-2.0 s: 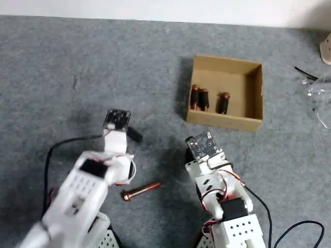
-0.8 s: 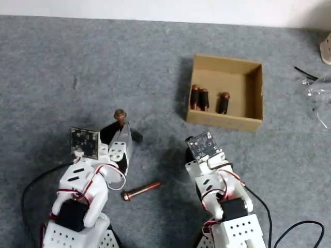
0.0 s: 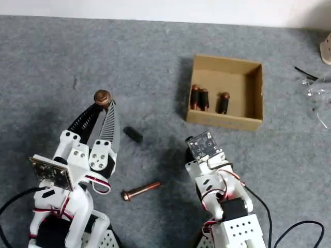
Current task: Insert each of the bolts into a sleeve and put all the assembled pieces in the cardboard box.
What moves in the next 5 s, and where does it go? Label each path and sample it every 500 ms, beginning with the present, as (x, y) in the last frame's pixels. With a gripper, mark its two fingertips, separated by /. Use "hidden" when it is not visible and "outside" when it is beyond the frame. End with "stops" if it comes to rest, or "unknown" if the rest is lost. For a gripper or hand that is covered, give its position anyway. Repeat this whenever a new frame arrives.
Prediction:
copper bolt: (104, 103) (112, 98) (126, 104) (140, 112) (154, 120) (157, 120) (154, 118) (153, 116) (148, 114) (159, 124) (164, 128)
black sleeve: (191, 143) (191, 143) (185, 142) (179, 140) (173, 138) (170, 136) (168, 136) (167, 136) (167, 136) (170, 137) (171, 137)
left gripper: (100, 103)/(113, 101) (108, 96)/(121, 91) (121, 103)/(134, 100) (133, 110)/(146, 107) (146, 117)/(158, 115) (148, 117)/(160, 115) (145, 114)/(158, 113) (144, 113)/(156, 112) (142, 111)/(151, 109) (154, 120)/(163, 119) (158, 124)/(169, 123)
right gripper: (188, 148)/(197, 143) (188, 148)/(197, 143) (182, 146)/(191, 142) (174, 144)/(184, 138) (167, 143)/(176, 134) (164, 141)/(173, 132) (161, 139)/(172, 132) (161, 139)/(172, 132) (161, 139)/(171, 132) (165, 141)/(174, 132) (166, 142)/(175, 132)

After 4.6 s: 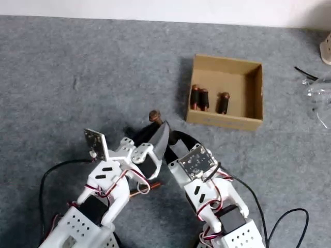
copper bolt: (162, 126) (165, 128) (167, 130) (168, 131) (172, 132) (180, 134) (199, 125) (205, 123) (210, 125) (215, 116) (221, 90)
black sleeve: (171, 137) (171, 137) (171, 136) (172, 136) (172, 133) (180, 134) (200, 127) (205, 125) (210, 126) (215, 117) (222, 84)
left gripper: (157, 122)/(167, 121) (158, 124)/(169, 124) (159, 125)/(171, 125) (159, 125)/(173, 126) (160, 123)/(185, 132) (135, 110)/(160, 113) (120, 121)/(144, 121) (110, 122)/(118, 138) (107, 122)/(114, 138) stops
right gripper: (165, 142)/(174, 132) (166, 142)/(175, 131) (167, 142)/(175, 131) (168, 141)/(176, 131) (167, 138)/(177, 130) (173, 135)/(184, 129) (193, 125)/(205, 121) (199, 122)/(211, 119) (203, 123)/(215, 121) (209, 116)/(220, 114) (216, 91)/(228, 89)

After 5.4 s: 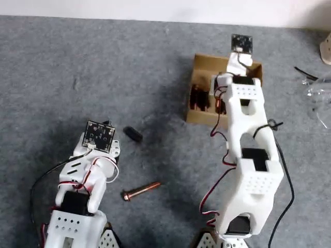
black sleeve: (133, 134) (133, 134) (133, 134) (133, 134) hidden hidden hidden (193, 140) (205, 142) (216, 141) (217, 140)
left gripper: (109, 122)/(115, 138) (99, 121)/(106, 132) (90, 120)/(97, 125) (83, 119)/(89, 119) (83, 118)/(89, 119) (83, 118)/(89, 118) (86, 118)/(92, 120) (102, 119)/(109, 130) (122, 144)/(128, 162) (130, 168)/(134, 187) (130, 174)/(133, 192)
right gripper: (215, 94)/(228, 94) (185, 108)/(198, 105) (155, 122)/(168, 116) (131, 134)/(144, 125) (131, 135)/(142, 127) (131, 137)/(140, 129) (138, 139)/(146, 131) (175, 143)/(184, 138) (201, 145)/(211, 142) (210, 142)/(221, 141) (212, 141)/(223, 140)

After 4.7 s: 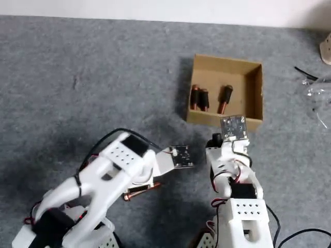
copper bolt: (141, 191) (140, 186) (139, 181) (136, 175) (122, 155) (108, 153) (108, 162) (108, 162) (109, 167) stops
left gripper: (130, 173)/(133, 192) (130, 175)/(133, 192) (129, 176)/(132, 191) (126, 171)/(128, 181) (111, 150)/(111, 158) (98, 146)/(98, 158) (96, 141)/(101, 152) (97, 155)/(110, 154) (98, 166)/(113, 162) (97, 166)/(113, 163) (92, 137)/(109, 147)

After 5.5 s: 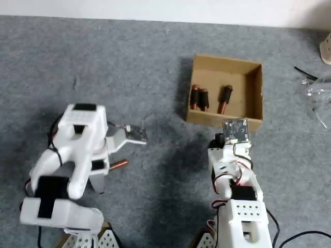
copper bolt: (110, 168) (108, 162) (107, 156) (107, 154) (107, 154) (106, 154) (104, 169) (104, 170) (104, 170) hidden hidden
left gripper: (96, 166)/(101, 193) (98, 161)/(102, 187) (100, 155)/(106, 180) (98, 154)/(108, 174) (90, 159)/(108, 162) (85, 163)/(103, 153) (85, 170)/(102, 163) (82, 167)/(99, 163) (87, 164)/(98, 176) (92, 164)/(97, 179) (94, 166)/(96, 177)

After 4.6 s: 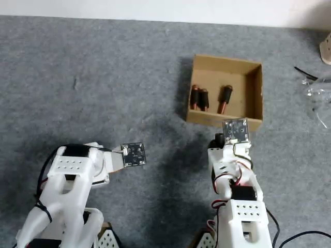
copper bolt: hidden hidden hidden hidden hidden (106, 141) (107, 150) hidden hidden hidden hidden
left gripper: (94, 164)/(97, 179) (94, 166)/(96, 177) (94, 167)/(96, 175) (94, 161)/(96, 168) (88, 131)/(90, 140) (88, 134)/(94, 144) (80, 140)/(97, 132) (95, 156)/(110, 146) (105, 167)/(120, 154) (101, 156)/(113, 143) (100, 152)/(109, 139)

